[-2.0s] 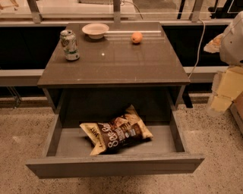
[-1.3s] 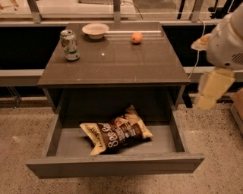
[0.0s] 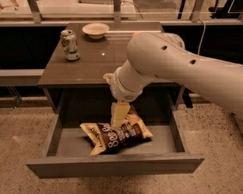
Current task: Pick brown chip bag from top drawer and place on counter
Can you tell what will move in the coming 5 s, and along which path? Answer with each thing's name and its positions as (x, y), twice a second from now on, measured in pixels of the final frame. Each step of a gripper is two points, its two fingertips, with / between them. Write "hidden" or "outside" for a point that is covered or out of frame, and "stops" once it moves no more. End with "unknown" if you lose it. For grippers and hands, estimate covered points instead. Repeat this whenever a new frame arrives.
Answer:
robot gripper: (115, 128)/(104, 77) (116, 141)/(102, 95) (118, 153)/(103, 109) (120, 155)/(103, 114) (120, 155)/(105, 122) (119, 146)/(105, 115) (119, 137)/(106, 108) (120, 140)/(108, 111) (122, 144)/(110, 114) (120, 141)/(113, 124) (118, 138)/(114, 126)

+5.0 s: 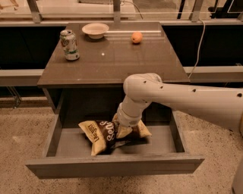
brown chip bag: (115, 133) (114, 133) (111, 122) (115, 103) (130, 81) (130, 75) (133, 61) (133, 58) (135, 51) (132, 49) (132, 50)
robot gripper: (118, 138)/(114, 126) (116, 136)/(113, 125) (115, 124)/(113, 111) (120, 105)/(118, 92) (132, 81)/(130, 73) (132, 74)/(129, 66) (135, 57)/(132, 50) (135, 55)/(132, 48) (137, 48)/(134, 40) (135, 46)/(133, 38) (135, 47)/(133, 39)

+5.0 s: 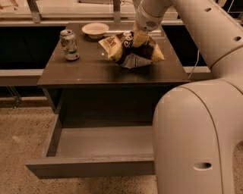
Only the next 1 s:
robot gripper: (135, 47)/(133, 39) (136, 54)/(131, 28) (140, 57)/(131, 17)

